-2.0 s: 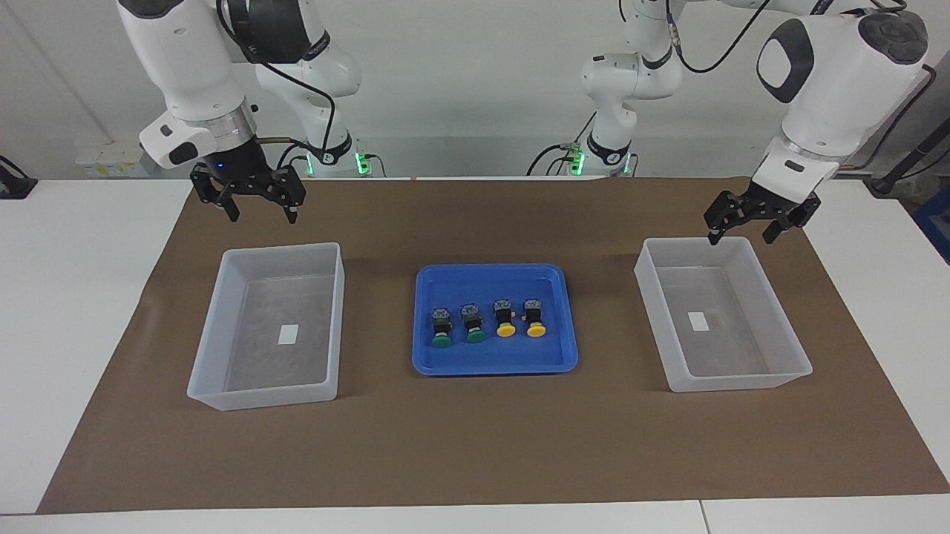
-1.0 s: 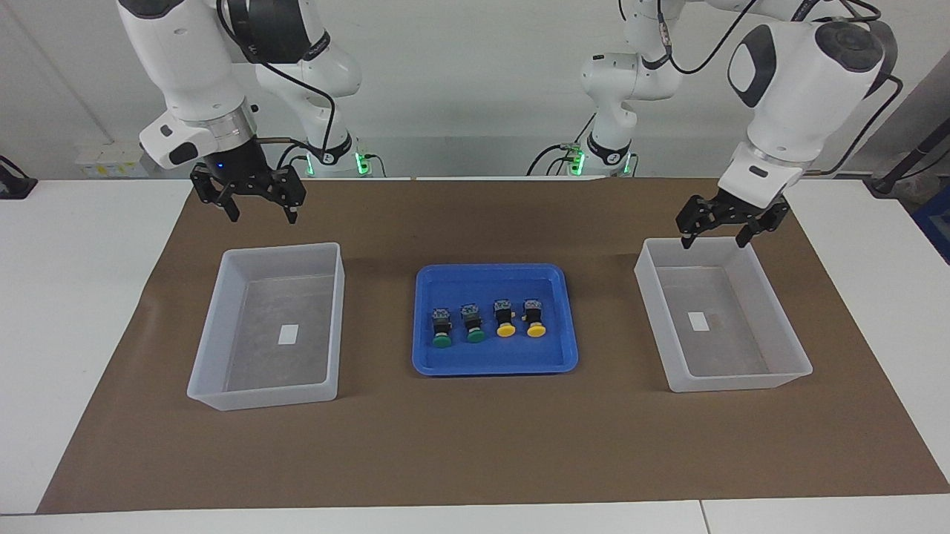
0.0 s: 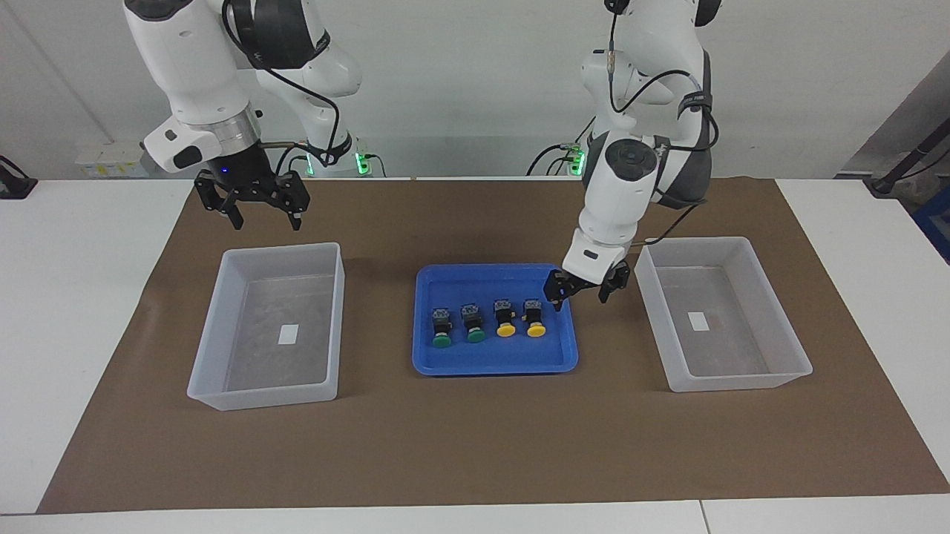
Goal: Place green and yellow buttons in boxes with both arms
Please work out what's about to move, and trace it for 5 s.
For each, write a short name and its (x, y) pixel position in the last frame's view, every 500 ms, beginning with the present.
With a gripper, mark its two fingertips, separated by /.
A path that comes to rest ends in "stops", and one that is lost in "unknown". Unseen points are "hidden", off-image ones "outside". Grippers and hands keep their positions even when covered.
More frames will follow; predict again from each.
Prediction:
green push button: (441, 328) (441, 328) (441, 328) (441, 328) (441, 328) (440, 327) (438, 327) (400, 324) (308, 322) (266, 336) (253, 362)
yellow push button: (534, 317) (534, 317) (534, 317) (535, 318) (538, 319) (560, 323) (611, 331) (705, 330) (723, 328) (707, 330) (697, 331)
robot's left gripper: (558, 310)/(599, 302) (521, 323)/(559, 316) (519, 324)/(556, 317) (517, 325)/(545, 321) (523, 326)/(541, 323) (532, 328)/(551, 325) (586, 336)/(606, 331) (695, 333)/(716, 329) (715, 329)/(736, 327) (692, 332)/(712, 330) (681, 334)/(700, 332)
robot's right gripper: (242, 226)/(295, 227) (300, 274)/(351, 271) (359, 308)/(407, 302) (387, 326)/(432, 318) (413, 333)/(450, 325) (424, 336)/(452, 331) (428, 336)/(451, 332) (405, 334)/(420, 332) (298, 326)/(315, 325) (257, 338)/(274, 339) (245, 371)/(261, 372)

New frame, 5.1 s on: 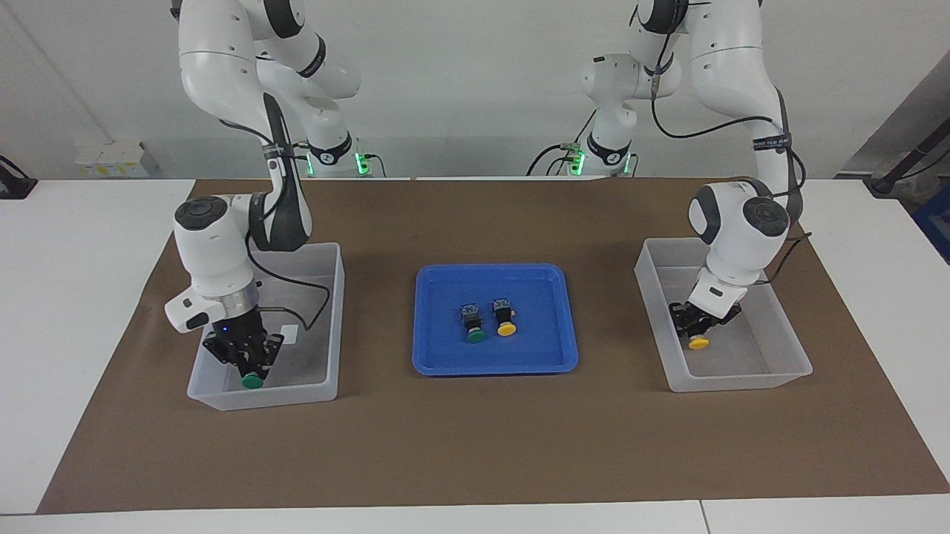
green push button: (472, 323) (472, 323) (472, 323) (472, 323) (472, 323) (472, 323) (471, 324) (451, 325) (373, 319) (315, 316) (291, 331)
robot's left gripper: (681, 334)/(700, 333) (679, 335)/(707, 333) (698, 332)/(728, 329) (660, 321)/(692, 319) (573, 320)/(600, 318) (531, 329)/(556, 326) (533, 333)/(558, 329) (530, 333)/(556, 330) (498, 325)/(525, 324) (486, 321)/(514, 319) (483, 318)/(517, 316)
robot's right gripper: (247, 376)/(263, 377) (237, 385)/(273, 387) (264, 347)/(315, 347) (379, 331)/(427, 323) (437, 325)/(479, 312) (454, 326)/(492, 311) (460, 324)/(484, 314) (448, 327)/(465, 322) (363, 312)/(384, 311) (299, 310)/(321, 309) (278, 326)/(299, 322)

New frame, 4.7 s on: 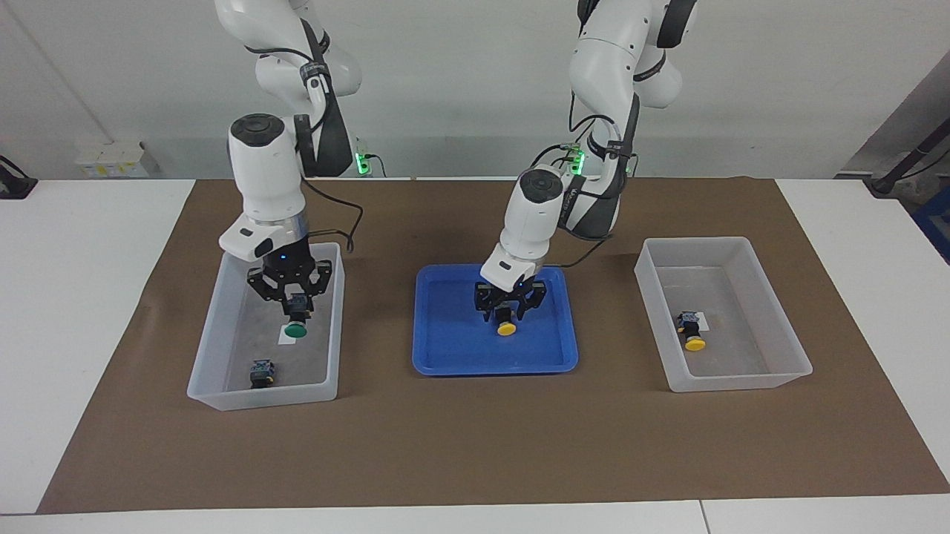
green push button: (297, 316) (287, 341) (281, 362) (282, 370) stops
yellow push button: (505, 317) (502, 318) (502, 320) (522, 330) (599, 344) (673, 335) (724, 323) (733, 319) (724, 320) stops
robot's left gripper: (487, 321)/(516, 319) (481, 316)/(514, 314) (491, 320)/(508, 318) (503, 327)/(520, 325) (583, 343)/(601, 338) (695, 326)/(713, 322) (728, 316)/(746, 312) (724, 317)/(741, 313) (711, 319)/(737, 314) (725, 312)/(757, 307) (708, 279)/(744, 278)
robot's right gripper: (289, 311)/(310, 309) (282, 335)/(303, 331) (270, 358)/(290, 354) (273, 374)/(294, 370) (256, 368)/(304, 358) (242, 302)/(293, 300) (225, 252)/(280, 251) (226, 222)/(280, 222) stops

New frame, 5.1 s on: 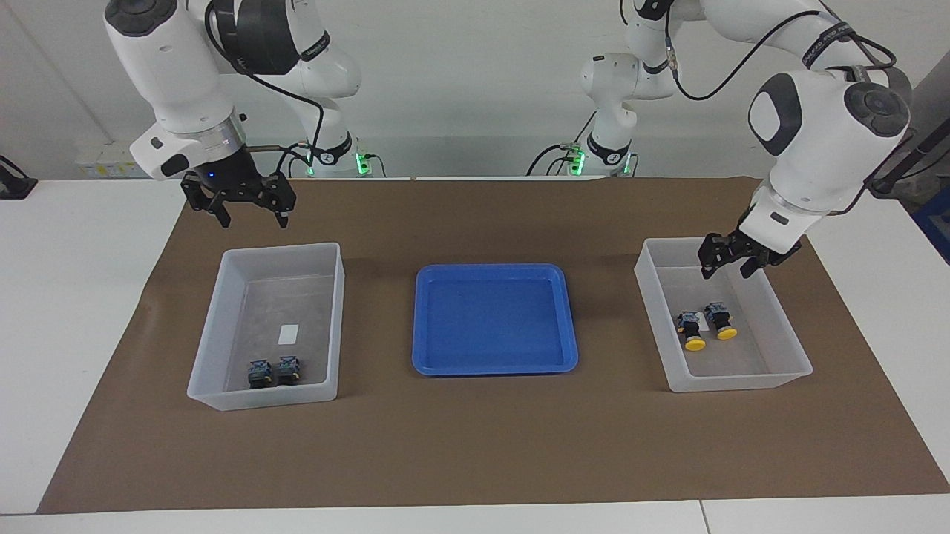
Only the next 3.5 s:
robot's left gripper: (708, 275)/(745, 274) (715, 243)/(753, 242) (716, 236)/(769, 235) (704, 243)/(757, 244) stops

